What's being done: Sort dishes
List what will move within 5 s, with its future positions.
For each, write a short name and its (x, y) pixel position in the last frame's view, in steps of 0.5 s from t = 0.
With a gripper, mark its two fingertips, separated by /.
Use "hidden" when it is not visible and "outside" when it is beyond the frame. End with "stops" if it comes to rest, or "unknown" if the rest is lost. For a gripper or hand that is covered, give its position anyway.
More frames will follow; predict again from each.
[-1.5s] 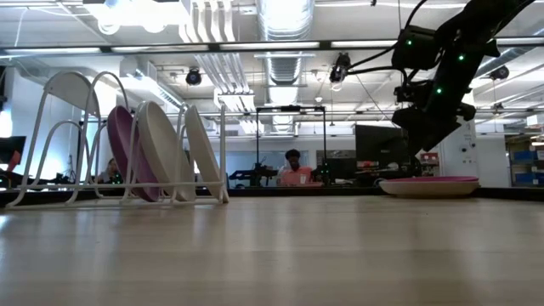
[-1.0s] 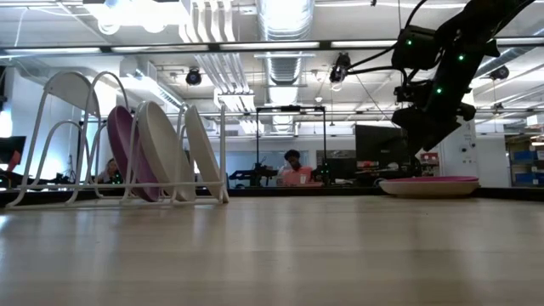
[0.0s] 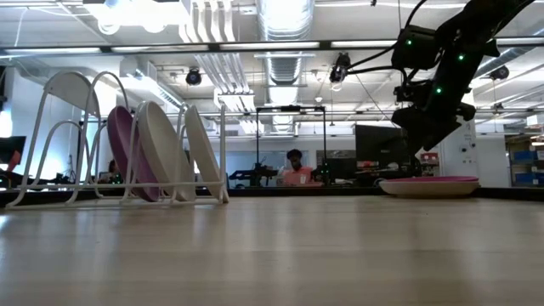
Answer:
right gripper: (411, 156)/(426, 151) (411, 156)/(426, 151) (411, 156)/(426, 151) (411, 156)/(426, 151) (411, 156)/(426, 151) (388, 134)/(402, 134) (370, 92)/(381, 101) (365, 70)/(374, 84) (358, 64)/(367, 78) (368, 87)/(379, 95) (395, 126)/(410, 128)

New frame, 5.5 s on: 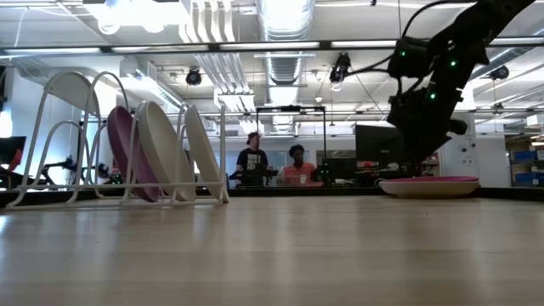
pink plate: (433, 183) (427, 178) (420, 178) (416, 183) (416, 183) (416, 183) (414, 183) (407, 183) (401, 183) (395, 183) (394, 184)
cream plate: (429, 188) (425, 185) (419, 185) (414, 190) (414, 190) (414, 190) (411, 190) (405, 190) (398, 190) (393, 190) (392, 189)
right gripper: (401, 169)/(413, 169) (398, 183)/(412, 180) (392, 190)/(403, 187) (386, 165)/(394, 165) (402, 148)/(417, 153) (389, 148)/(424, 167) (383, 152)/(426, 176) (390, 161)/(421, 178) (396, 170)/(417, 181) (403, 177)/(413, 182) (413, 186)/(420, 187)

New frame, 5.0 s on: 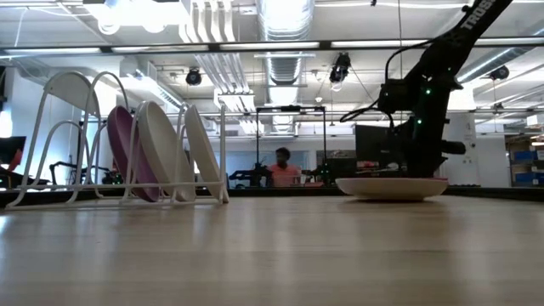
pink plate: (394, 184) (387, 178) (391, 171) (391, 163) (379, 132) (360, 92) (341, 51) (324, 17) (318, 10) (311, 3) (305, 2)
cream plate: (392, 189) (387, 187) (394, 181) (398, 183) (403, 189) stops
right gripper: (413, 186)/(420, 187) (412, 173)/(418, 176) (413, 161)/(419, 163) (413, 149)/(418, 150) (403, 124)/(408, 126) (384, 84)/(388, 87) (364, 44)/(367, 48) (348, 13)/(351, 17) outside outside outside

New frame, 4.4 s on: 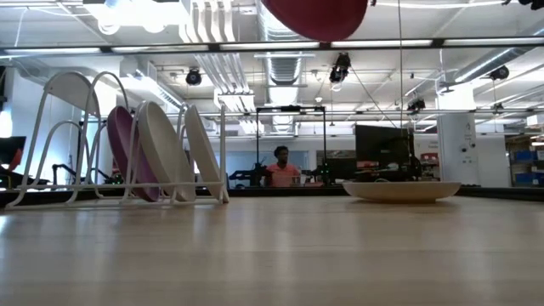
pink plate: (313, 3) (306, 2) (299, 1) (295, 0) (293, 0) (291, 0) (270, 2) (249, 1) (221, 5) (179, 7) (153, 5)
left gripper: outside outside outside outside outside outside outside outside (180, 3)/(184, 3) (157, 5)/(162, 6) (130, 3)/(134, 4)
right gripper: outside outside outside outside outside outside (358, 0)/(363, 0) (375, 0)/(376, 9) (381, 0)/(380, 18) stops

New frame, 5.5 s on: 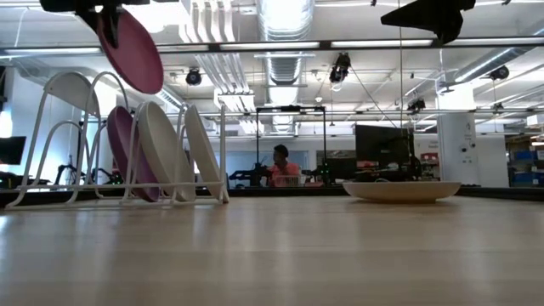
pink plate: (130, 51) (128, 58) (122, 72) (121, 82) (122, 88) (114, 90) (108, 95) (111, 105) (108, 118) (103, 147) (105, 152)
white wire dish rack: (122, 146) (122, 146) (124, 146) (125, 144) (125, 144) (127, 144) (129, 144) stops
purple plate: (133, 154) (133, 154) (135, 154) (141, 154) (143, 154) (148, 153) (152, 153) (153, 153) (158, 153) stops
white plate: (206, 154) (206, 154) (207, 154) (212, 153) (212, 153) (217, 153) (220, 152) stops
left gripper: (110, 47)/(116, 48) (109, 53)/(114, 54) (103, 65)/(108, 65) (101, 78)/(106, 79) (101, 82)/(106, 82) (108, 73)/(113, 74) (115, 67)/(120, 68) (117, 74)/(122, 75) (117, 81)/(123, 82) (115, 84)/(126, 85) (117, 82)/(128, 82)

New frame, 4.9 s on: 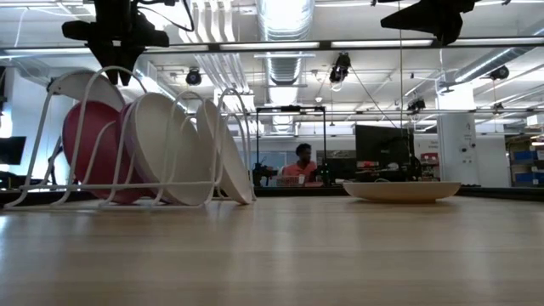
left gripper: (115, 84)/(126, 85) (124, 71)/(135, 71) (133, 59)/(143, 57) (148, 49)/(157, 46) (170, 43)/(178, 41) (193, 37)/(198, 36) outside outside outside outside outside
right gripper: (379, 0)/(381, 22) (379, 8)/(382, 30) (378, 15)/(383, 37) (372, 36)/(379, 57) (355, 77)/(365, 95) (338, 118)/(351, 133) (260, 89)/(265, 98) (212, 82)/(215, 86) (217, 102)/(221, 105) (229, 105)/(234, 108) (240, 105)/(245, 108)

